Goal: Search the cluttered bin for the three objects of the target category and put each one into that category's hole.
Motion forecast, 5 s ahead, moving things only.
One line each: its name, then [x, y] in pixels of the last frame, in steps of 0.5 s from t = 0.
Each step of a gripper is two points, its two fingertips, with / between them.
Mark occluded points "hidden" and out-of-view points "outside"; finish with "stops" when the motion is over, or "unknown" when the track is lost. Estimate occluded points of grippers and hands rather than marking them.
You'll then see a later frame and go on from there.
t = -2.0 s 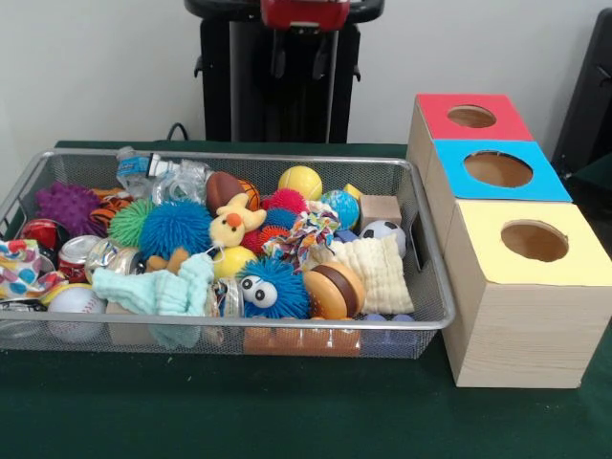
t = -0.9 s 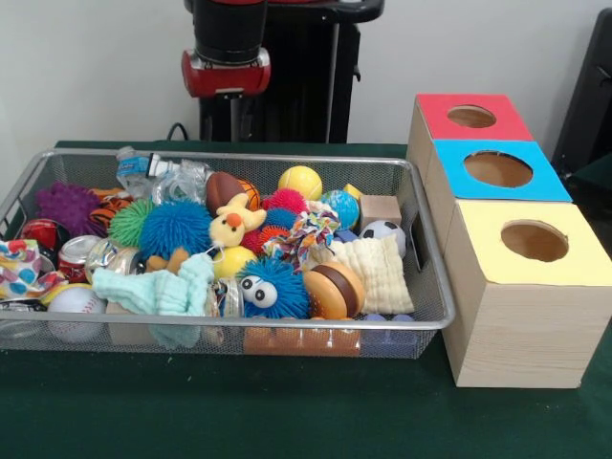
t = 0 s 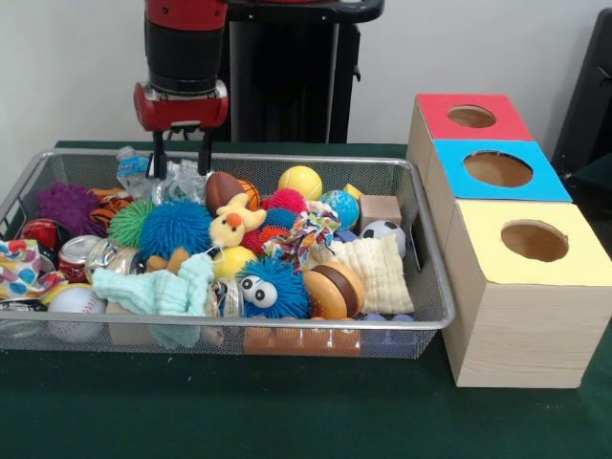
crushed clear plastic bottle: [180, 186] [181, 188] [180, 188] [180, 190] [177, 197] [177, 202] [176, 206] [175, 201] [168, 185] [173, 162] [216, 153]
gripper: [195, 174]/[164, 178] [192, 181]/[162, 186] [190, 185]/[159, 190] [191, 190]/[160, 195] [186, 193]/[155, 199] [187, 199]/[164, 204] [183, 201]/[168, 204] [181, 196]/[166, 200] [170, 169]/[155, 172] [177, 146]/[162, 149] [228, 138]/[214, 142]

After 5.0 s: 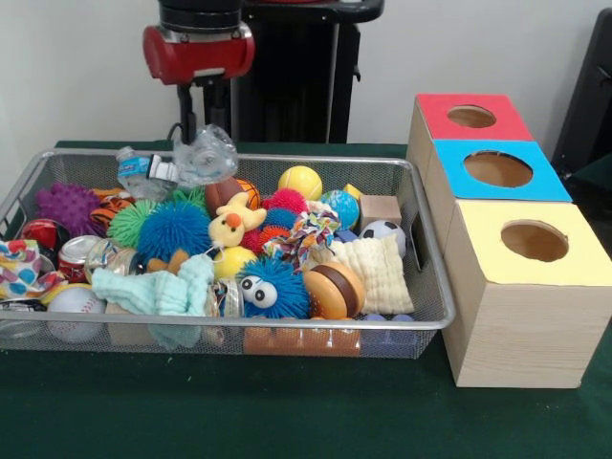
crushed clear plastic bottle: [206, 155] [312, 135] [456, 101] [542, 89] [520, 102] [504, 131] [520, 157] [513, 165] [510, 165] stops
gripper: [216, 140]/[203, 143] [312, 120]/[300, 124] [452, 85]/[444, 89] [550, 70]/[546, 73] [534, 80]/[531, 82] [503, 109]/[498, 112] [527, 139]/[523, 142] [523, 148]/[518, 150] [517, 148]/[512, 151] stops

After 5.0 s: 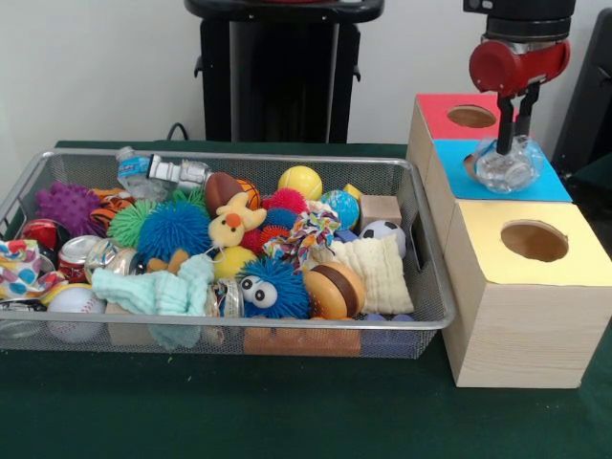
crushed clear plastic bottle: [508, 164] [494, 156] [490, 151] [499, 147] [507, 147] [503, 152] [502, 153] [499, 157] [498, 162] [499, 172] hidden
gripper: [514, 148]/[509, 150] [500, 140]/[494, 142] [495, 134]/[489, 136] [504, 131]/[498, 134] [513, 132]/[507, 135] [509, 137]/[503, 140] [508, 139]/[502, 141] [506, 142]/[500, 145] [506, 145]/[496, 149] [514, 140]/[491, 150] [525, 131]/[501, 140]

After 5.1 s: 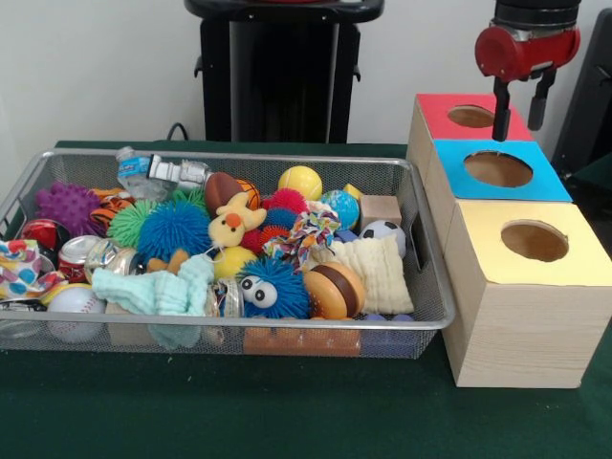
gripper: [527, 128]/[503, 137] [526, 117]/[500, 125] [443, 125]/[411, 131] [302, 128]/[264, 133] [210, 129]/[172, 138] [158, 156]/[119, 168] [140, 162]/[104, 175] [129, 136]/[95, 151] [130, 136]/[98, 152] [140, 146]/[110, 163] [136, 150]/[106, 167]

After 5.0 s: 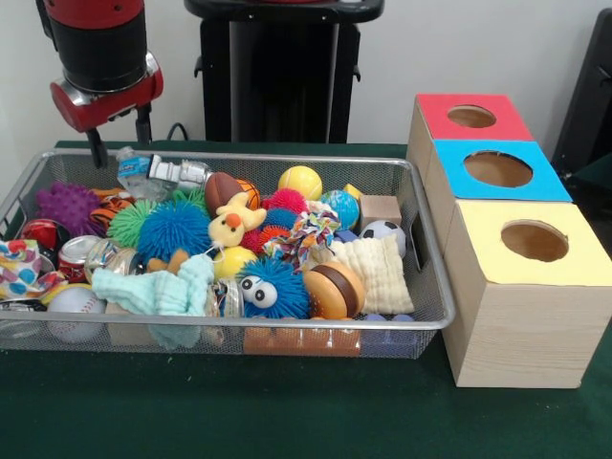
gripper: [135, 150]/[106, 167] [140, 155]/[111, 172] [149, 161]/[121, 179] [157, 166]/[130, 184] [151, 169]/[124, 187] [138, 159]/[111, 177] [134, 157]/[107, 175] [131, 159]/[104, 177] [129, 160]/[103, 178] [138, 155]/[113, 173] [153, 160]/[130, 178]

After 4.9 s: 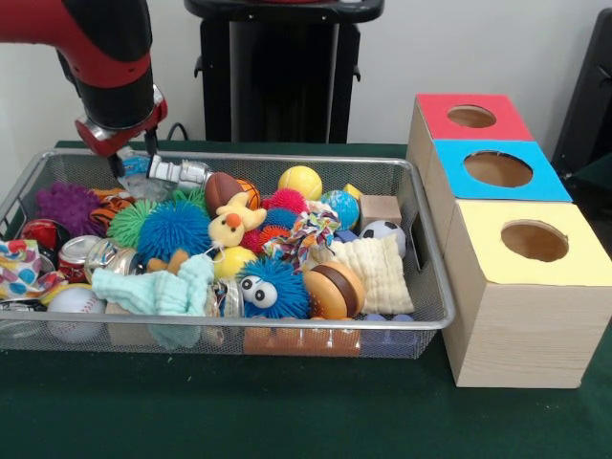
plastic bottle with blue label: [141, 177] [144, 178] [144, 178] [142, 178] [140, 176] [140, 174] [129, 145] [135, 115] [203, 99] [342, 102] [424, 120]
silver toy robot: [180, 172] [182, 172] [182, 171] [182, 168] [184, 162] [184, 162] [176, 174] [170, 182] stops
gripper: [148, 157]/[124, 175] [152, 164]/[129, 182] [151, 164]/[128, 181] [146, 166]/[124, 184] [131, 180]/[122, 187] [130, 178]/[121, 185] [123, 145]/[113, 151] [120, 116]/[108, 121] [194, 100]/[182, 105] [330, 107]/[321, 113] [411, 122]/[403, 128]

